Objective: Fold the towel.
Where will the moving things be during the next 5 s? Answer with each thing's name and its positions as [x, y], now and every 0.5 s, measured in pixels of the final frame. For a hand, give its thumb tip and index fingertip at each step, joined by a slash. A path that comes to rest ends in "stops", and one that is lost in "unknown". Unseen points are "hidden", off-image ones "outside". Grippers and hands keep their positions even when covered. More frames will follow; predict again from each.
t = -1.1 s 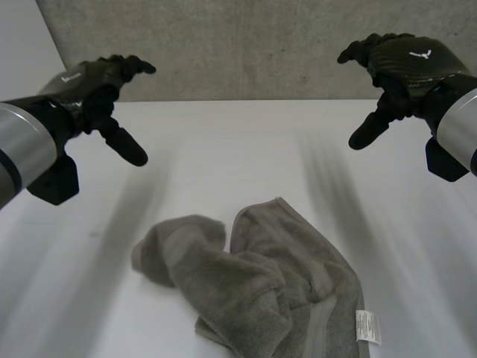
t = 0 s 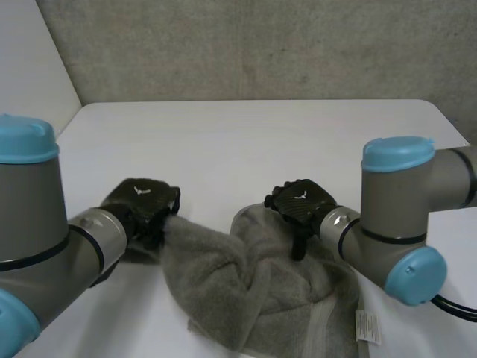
gray towel: [261, 280] [237, 187] [223, 128] [221, 233] [221, 233] [222, 233] [227, 232] [233, 226] [259, 204] [307, 168] [342, 148]
left robot hand: [155, 245]/[173, 214] [138, 166]/[151, 137] [126, 167]/[140, 136] [140, 269]/[163, 236] [156, 265]/[171, 240] [153, 269]/[165, 254] [153, 269]/[164, 248] [155, 276]/[165, 256] [165, 231]/[178, 202] [212, 205]/[222, 167] [261, 225]/[269, 190]
right robot hand: [297, 258]/[267, 205] [297, 186]/[281, 160] [331, 180]/[312, 147] [359, 257]/[335, 216] [353, 235]/[335, 189] [326, 215]/[303, 164] [320, 199]/[305, 177] [352, 184]/[336, 167] [362, 152]/[348, 131] [376, 94]/[363, 68] [388, 51]/[373, 22]

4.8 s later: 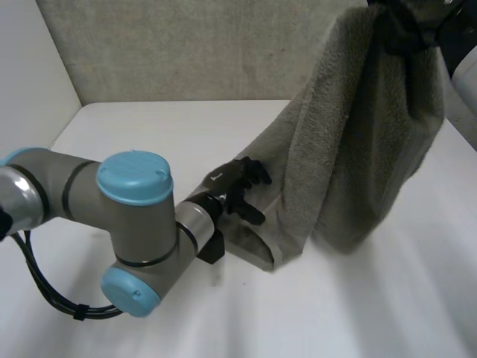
gray towel: [343, 145] [341, 151] [266, 206] [261, 128] [257, 177] [251, 192] [250, 195] [251, 194] [255, 190] [254, 193] [252, 195]
left robot hand: [262, 221]/[269, 182] [261, 231]/[269, 203] [126, 182]/[135, 166] [128, 101]/[137, 80] [141, 201]/[150, 184] [124, 227]/[133, 212] [118, 234]/[126, 218] [119, 236]/[128, 220] [119, 233]/[128, 216] [116, 219]/[124, 201] [116, 216]/[124, 198]
right robot hand: [395, 49]/[379, 19] [379, 54]/[364, 26] [373, 179]/[350, 156] [370, 62]/[355, 43] [348, 213]/[325, 186] [347, 206]/[314, 165] [285, 214]/[269, 198] [298, 218]/[288, 206] [391, 213]/[371, 192] [381, 224]/[349, 185] [351, 232]/[330, 205]

